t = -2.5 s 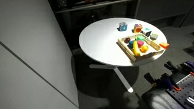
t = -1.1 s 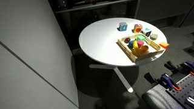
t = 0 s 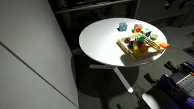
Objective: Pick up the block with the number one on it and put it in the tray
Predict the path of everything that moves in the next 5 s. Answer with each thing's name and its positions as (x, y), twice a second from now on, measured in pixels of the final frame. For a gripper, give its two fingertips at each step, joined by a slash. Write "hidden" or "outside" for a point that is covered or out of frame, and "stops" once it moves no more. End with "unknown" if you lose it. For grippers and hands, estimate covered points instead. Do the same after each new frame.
black robot gripper: (166, 9)/(180, 8) (163, 12)/(176, 11) (162, 12)/(176, 11) (160, 12)/(173, 11) (157, 13)/(170, 12) (154, 14)/(167, 13) (150, 18)/(162, 17) (146, 22)/(157, 19) (145, 23)/(157, 20) (145, 23)/(157, 21) (144, 26)/(155, 23)

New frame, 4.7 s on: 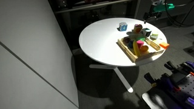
black and white soft block: (146, 32) (146, 32) (146, 32) (146, 32) (146, 32) (146, 32) (147, 28) (148, 26) (151, 28) (154, 31) (154, 35)
black robot gripper: (145, 24)/(156, 21) (143, 27)/(154, 24) (141, 30)/(150, 28) (142, 30)/(148, 29) (143, 31)/(147, 30) (143, 32)/(146, 30) (143, 28)/(146, 27) (146, 26)/(148, 25) (150, 27)/(152, 26) (152, 29)/(154, 28) (152, 33)/(155, 31)

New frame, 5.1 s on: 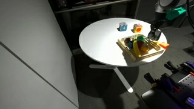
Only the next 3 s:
black and white soft block: (154, 35) (152, 41) stops
black robot gripper: (152, 33)/(156, 31) (150, 36)/(157, 31) (150, 33)/(158, 29) (154, 29)/(163, 24) (159, 23)/(169, 19) (167, 15)/(177, 12) (170, 8)/(180, 4)

